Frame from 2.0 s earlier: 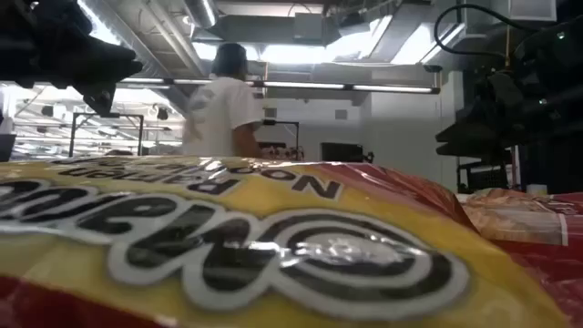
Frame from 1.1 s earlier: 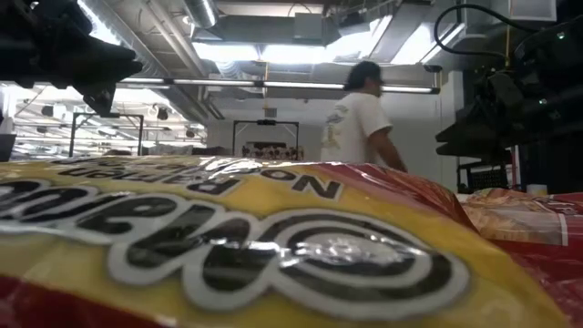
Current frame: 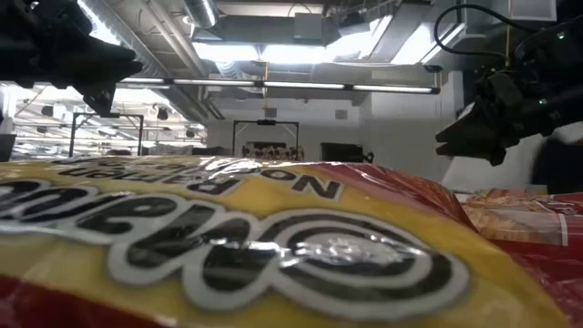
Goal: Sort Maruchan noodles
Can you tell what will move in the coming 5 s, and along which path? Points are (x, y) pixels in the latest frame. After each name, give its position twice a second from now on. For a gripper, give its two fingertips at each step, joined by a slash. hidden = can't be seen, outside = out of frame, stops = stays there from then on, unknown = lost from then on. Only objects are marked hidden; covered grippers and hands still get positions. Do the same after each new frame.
orange Maruchan noodle packet: hidden hidden hidden hidden hidden hidden hidden hidden (466, 199) (462, 190) (458, 179)
robot's left gripper: (141, 65)/(135, 56) (141, 65)/(135, 56) (141, 65)/(135, 56) (143, 50)/(138, 39) (148, 36)/(145, 25) (147, 34)/(143, 23) (148, 35)/(144, 24) (148, 39)/(144, 28) (149, 46)/(145, 35) stops
robot's right gripper: (437, 135)/(438, 147) (437, 135)/(438, 147) (437, 135)/(438, 147) (436, 127)/(437, 143) (462, 75)/(449, 101) (503, 108)/(489, 124) (528, 221)/(491, 213) (537, 207)/(501, 214) (563, 220)/(518, 227) (547, 224)/(531, 226) (527, 219)/(527, 219)

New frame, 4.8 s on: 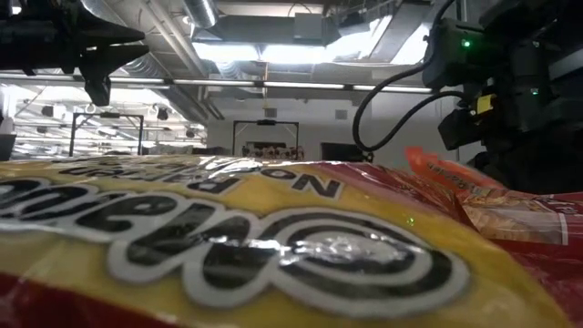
orange Maruchan noodle packet: (458, 179) hidden hidden hidden hidden hidden hidden (463, 200) stops
robot's left gripper: (149, 47)/(145, 36) (149, 47)/(145, 37) (149, 47)/(145, 37) (149, 50)/(146, 39) (149, 54)/(146, 44) (150, 56)/(146, 45) stops
robot's right gripper: (533, 226)/(533, 226) (533, 192)/(533, 192) (508, 136)/(508, 136) (480, 126)/(479, 126) (481, 167)/(464, 171) (485, 203)/(470, 213) (473, 206)/(466, 211) (476, 208)/(471, 212) (474, 198)/(470, 202) (460, 181)/(458, 183) (462, 175)/(447, 179)

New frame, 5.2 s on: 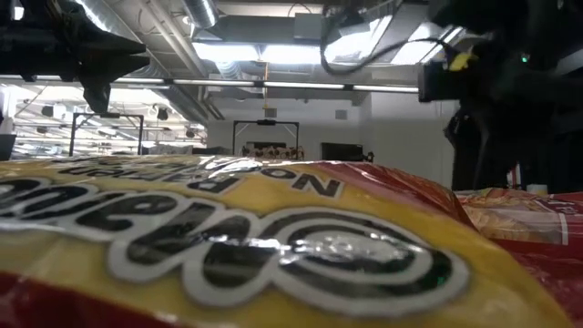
orange Maruchan noodle packet: (466, 200) (469, 198) (472, 196) (481, 192) (483, 193) (487, 193) hidden hidden hidden hidden hidden
robot's left gripper: (150, 59)/(147, 49) (151, 61)/(148, 51) (151, 61)/(148, 51) (151, 61)/(148, 52) (151, 61)/(148, 52) (151, 63)/(149, 53) (152, 72)/(152, 64) stops
robot's right gripper: (480, 196)/(461, 194) (483, 203)/(475, 201) (481, 203)/(481, 203) (468, 171)/(468, 171) (421, 146)/(420, 148) (450, 192)/(448, 194) (465, 217)/(464, 212) (461, 212)/(463, 210) (460, 209)/(460, 209) (448, 195)/(448, 195) (430, 158)/(430, 158)

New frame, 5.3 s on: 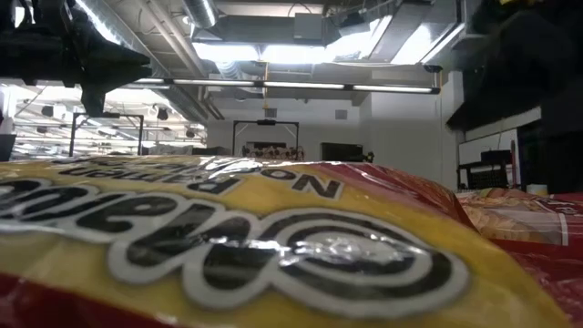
robot's right gripper: (453, 110)/(455, 112) (465, 161)/(471, 172) (460, 210)/(469, 207) (464, 209)/(467, 208) (463, 205)/(463, 205) (457, 172)/(457, 172) (453, 151)/(455, 152) (427, 204)/(439, 195) (432, 209)/(437, 207) (428, 197)/(428, 197) (413, 140)/(413, 140)

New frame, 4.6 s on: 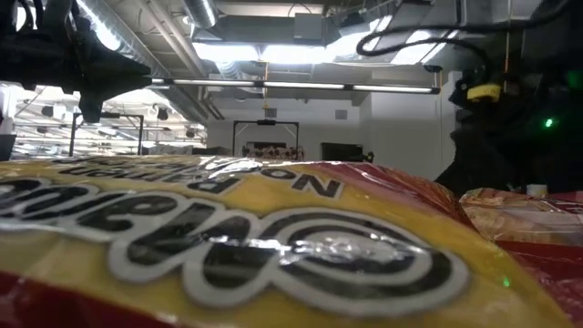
orange Maruchan noodle packet: hidden hidden hidden hidden hidden hidden (454, 194) (440, 171) (421, 139) (397, 113) (364, 117)
robot's right gripper: (426, 191)/(426, 191) (409, 126)/(410, 126) (477, 176)/(484, 174) (494, 203)/(477, 188) (494, 225)/(476, 216) (484, 221)/(483, 220) (488, 205)/(488, 205) (478, 149)/(478, 149) (448, 88)/(448, 88) (414, 54)/(414, 54) (359, 74)/(359, 74)

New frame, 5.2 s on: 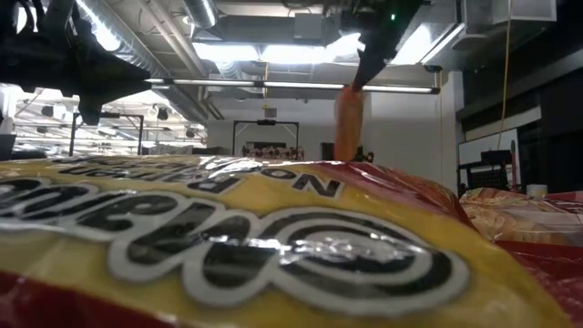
orange Maruchan noodle packet: (348, 127) (348, 153) (360, 176) hidden hidden hidden hidden hidden hidden hidden hidden
robot's right gripper: (355, 89)/(355, 89) (345, 116)/(345, 116) (363, 146)/(363, 146) (387, 163)/(387, 160) (364, 150)/(366, 148) (392, 57)/(387, 81) (489, 88)/(477, 106) (530, 189)/(505, 204) (563, 227)/(536, 237) (524, 224)/(524, 224) (478, 154)/(478, 154)

